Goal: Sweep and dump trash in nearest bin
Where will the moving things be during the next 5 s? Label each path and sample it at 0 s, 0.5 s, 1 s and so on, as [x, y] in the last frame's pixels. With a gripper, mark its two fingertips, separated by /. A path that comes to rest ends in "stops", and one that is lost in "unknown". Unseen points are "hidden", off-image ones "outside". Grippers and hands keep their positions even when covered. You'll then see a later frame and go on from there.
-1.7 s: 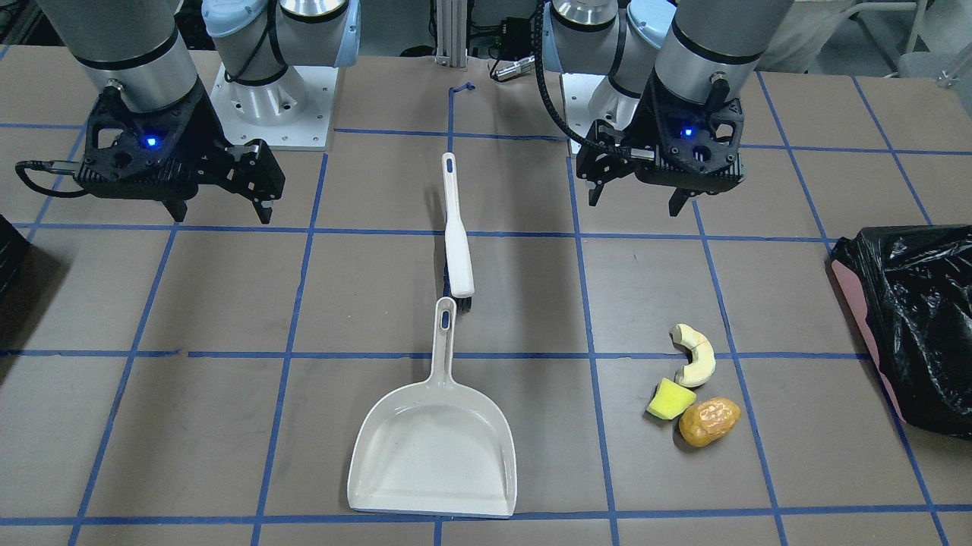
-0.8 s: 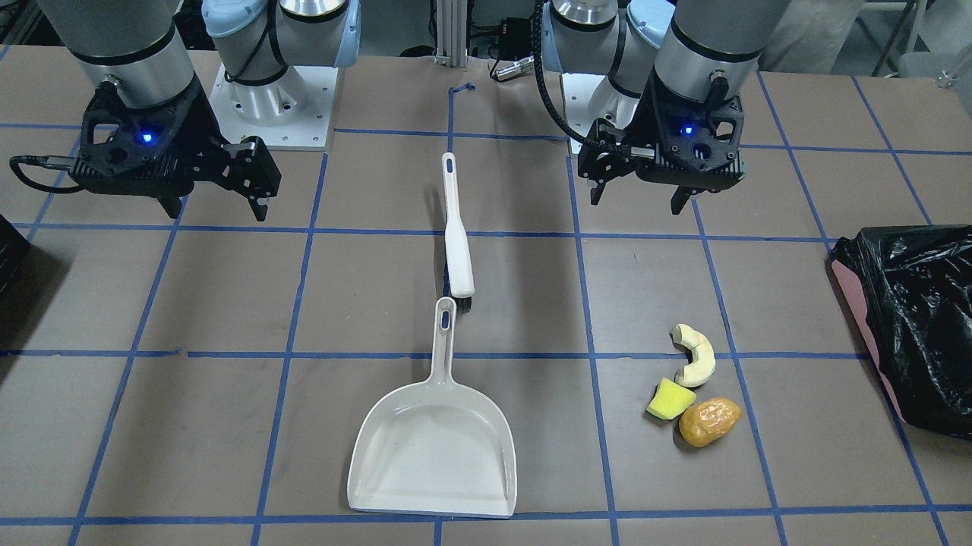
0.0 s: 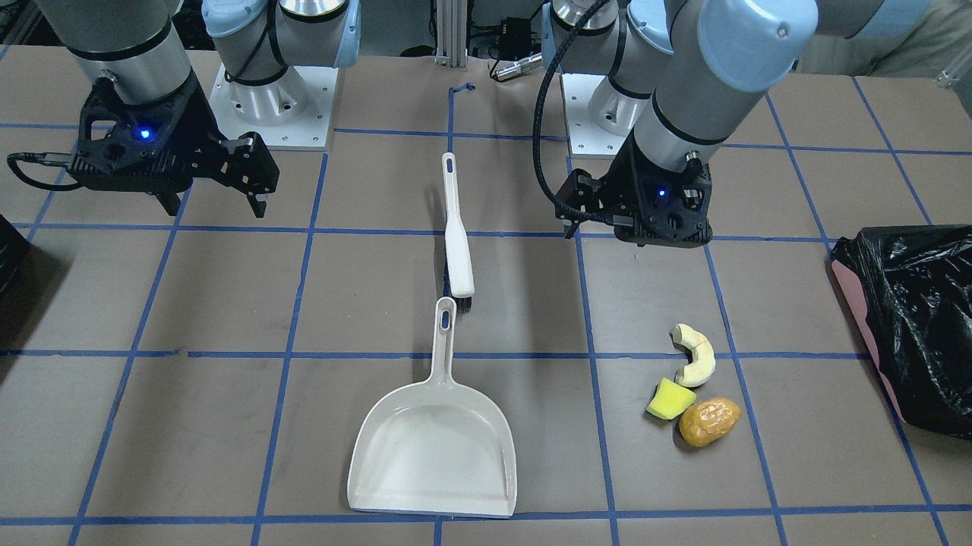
white dustpan: [434, 434] [434, 434] [434, 434] [434, 434] [434, 434] [434, 434] [434, 434] [435, 434] [435, 434] [472, 426] [563, 407]
robot's left gripper: [636, 241]/[570, 234] [643, 326]/[576, 325] [626, 413]/[557, 414] [543, 434]/[472, 437] [508, 382]/[443, 381] [488, 353]/[427, 354] [477, 342]/[419, 344] [470, 343]/[415, 344] [457, 345]/[432, 344] [468, 343]/[448, 340] [577, 345]/[556, 335]
robot's right gripper: [258, 213]/[178, 210] [263, 211]/[184, 208] [312, 196]/[243, 196] [368, 189]/[308, 188] [420, 175]/[366, 174] [461, 180]/[410, 181] [470, 169]/[423, 172] [469, 175]/[427, 178] [477, 187]/[436, 191] stops

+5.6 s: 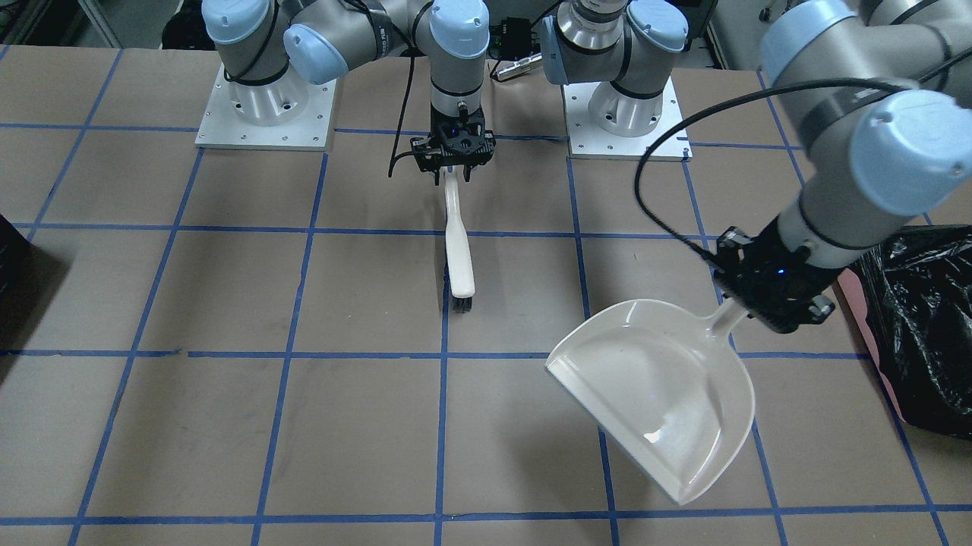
white hand brush: [457, 235] [461, 237] [465, 239] [469, 241] [494, 257] [535, 314] [571, 342] [604, 356] [638, 369] [670, 362] [702, 353]
white dustpan: [664, 387] [719, 383] [775, 380] [831, 376] [825, 380] [808, 383] [801, 387] [797, 391] stops
yellow sponge piece: hidden hidden hidden [671, 400] [671, 400] [671, 400] [672, 400] [672, 400] [673, 400] [702, 394] [733, 387]
orange-brown bread roll: hidden hidden hidden [709, 422] [709, 422] [709, 422] [709, 422] [709, 422] [709, 422] [718, 430] [728, 439]
robot's left gripper: [742, 313]/[722, 296] [884, 296]/[869, 276] [947, 334]/[934, 314] [937, 369]/[927, 349] [928, 375]/[918, 355] [909, 380]/[901, 360] [898, 388]/[891, 367] [893, 390]/[886, 370] stops
robot's right gripper: [466, 181]/[436, 184] [463, 181]/[437, 184] [464, 183]/[440, 185] [462, 184]/[448, 185] [490, 185]/[475, 186] [535, 236]/[519, 236] [577, 292]/[560, 292] [616, 321]/[600, 321] [640, 296]/[624, 296] [671, 286]/[655, 286] [705, 279]/[688, 279]

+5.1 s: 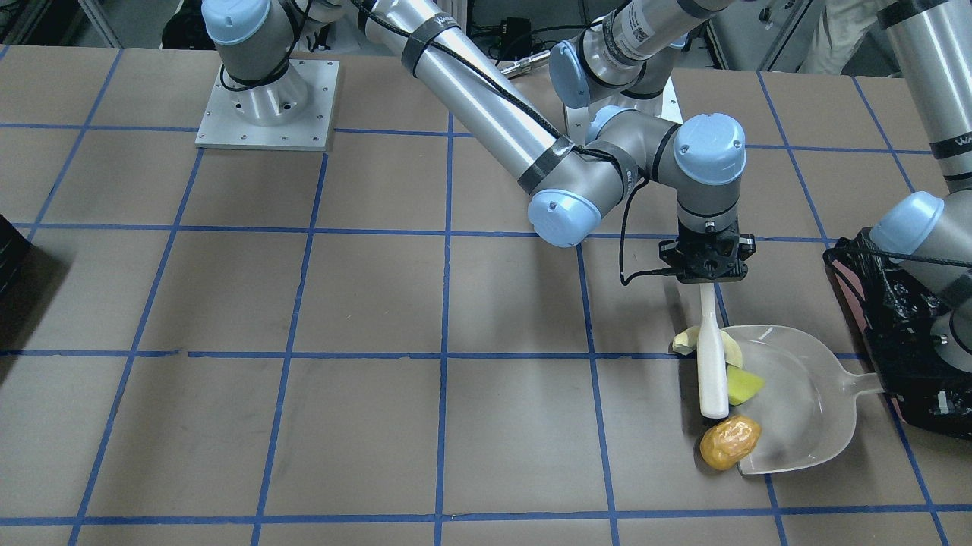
white hand brush: [711, 350] [735, 351] [741, 358] [735, 368] [700, 410] [692, 419] [708, 401] [724, 389] [740, 378] [709, 364] [603, 344]
pale curved fruit slice: [708, 344] [726, 348] [734, 349] stops
yellow sponge piece: [741, 385] [764, 383] [769, 393] [761, 410] [761, 411] [764, 408] [771, 404] [776, 402] [782, 401] [787, 401] [790, 402]
orange-brown bread roll: [731, 441] [733, 446] [733, 448] [732, 449] [733, 448] [740, 445] [752, 440] [768, 440] [784, 441] [796, 442] [802, 443]
robot's right gripper: [713, 279]/[696, 280] [743, 278]/[726, 280] [758, 271]/[741, 272] [741, 279]/[722, 280] [688, 330]/[670, 332] [666, 347]/[649, 349] [691, 326]/[675, 328] [718, 304]/[702, 306] [739, 302]/[723, 304] [730, 291]/[713, 294] [647, 303]/[630, 304]

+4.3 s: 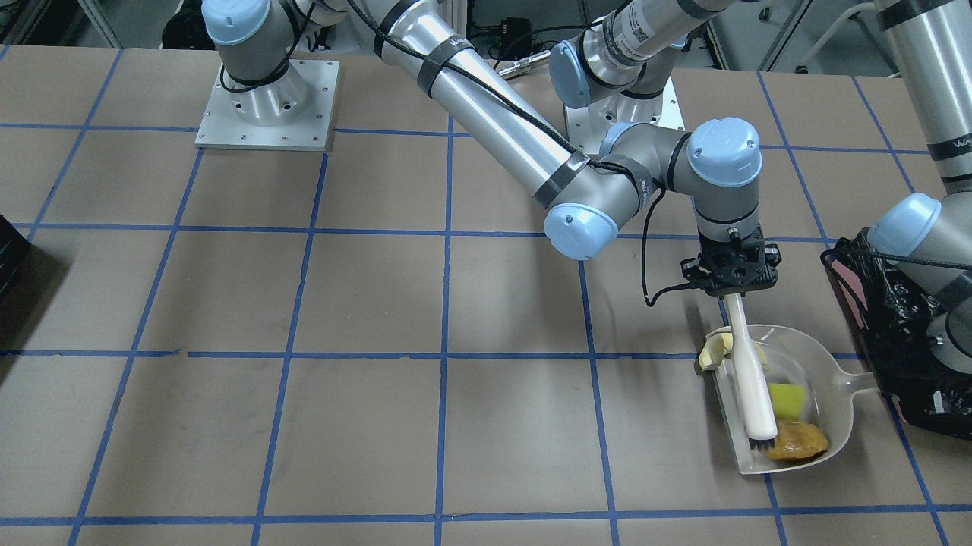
white hand brush: [750, 372] [645, 352] [539, 332] [434, 312] [433, 288] [439, 263] stops
white dustpan: [793, 396] [797, 397] [801, 399] [805, 400] [863, 345] [925, 286] hidden hidden hidden hidden hidden
pale curved fruit slice: [732, 350] [734, 351] [736, 352] [738, 353] [808, 305] [882, 254] hidden hidden hidden hidden [928, 287]
yellow sponge piece: [785, 400] [789, 402] [792, 403] [796, 405] [866, 352] [941, 296] hidden hidden hidden hidden [966, 325]
orange-brown bread roll: [794, 441] [800, 443] [805, 444] [811, 446] hidden hidden hidden hidden hidden hidden [917, 320]
robot's left gripper: [886, 393]/[878, 373] [886, 393]/[878, 373] [889, 393]/[881, 373] [901, 395]/[889, 375] [946, 343]/[931, 323] outside outside outside outside outside outside
robot's right gripper: [738, 297]/[722, 299] [697, 298]/[679, 300] [546, 294]/[529, 295] [444, 242]/[428, 242] [434, 203]/[419, 203] [441, 194]/[427, 194] stops

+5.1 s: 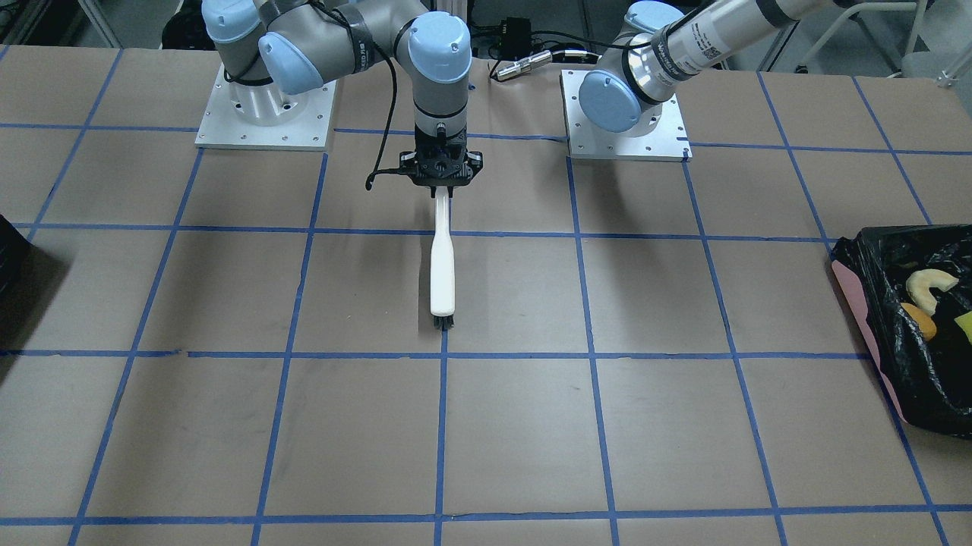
white dustpan: hidden hidden hidden hidden hidden hidden [869, 332] [781, 383] [682, 440] [600, 439] [518, 435]
robot's left gripper: outside outside outside outside outside outside outside [857, 337]/[838, 319] [741, 351]/[719, 339] [650, 358]/[627, 351] [567, 352]/[545, 346]
robot's right gripper: [449, 196]/[434, 196] [452, 196]/[434, 196] [467, 198]/[430, 199] [486, 195]/[434, 198] [493, 176]/[435, 178] [476, 154]/[410, 153] [404, 159]/[332, 156] [324, 179]/[248, 173] [287, 178]/[210, 169] [255, 177]/[178, 167] [246, 189]/[166, 184]

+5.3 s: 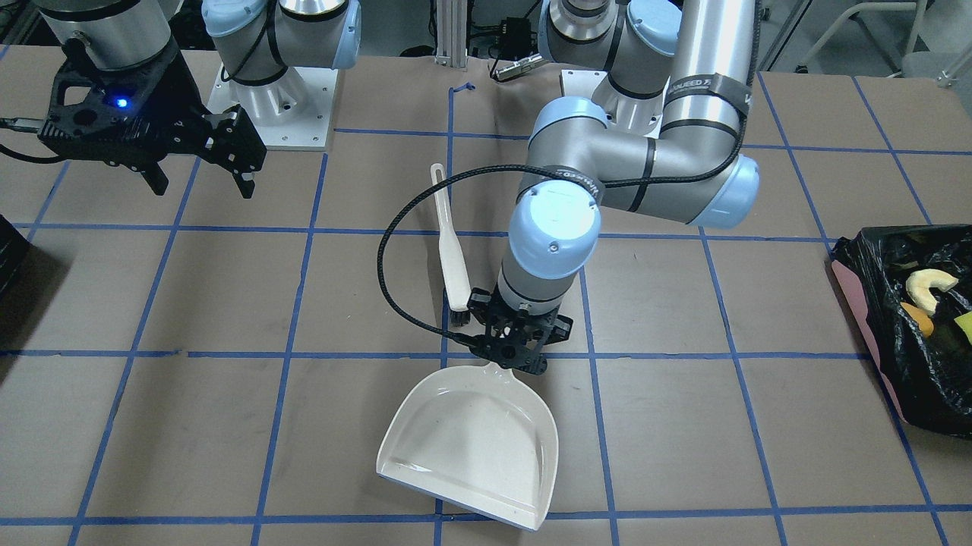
white dustpan: [474, 432] [454, 431] stops
robot's left gripper: [524, 340]/[503, 333] [490, 339]/[470, 334] [480, 341]/[461, 337] [479, 339]/[459, 337] [487, 337]/[447, 331] [509, 294]/[447, 286] [545, 180]/[477, 173] [558, 132]/[488, 124] [561, 124]/[491, 117] stops

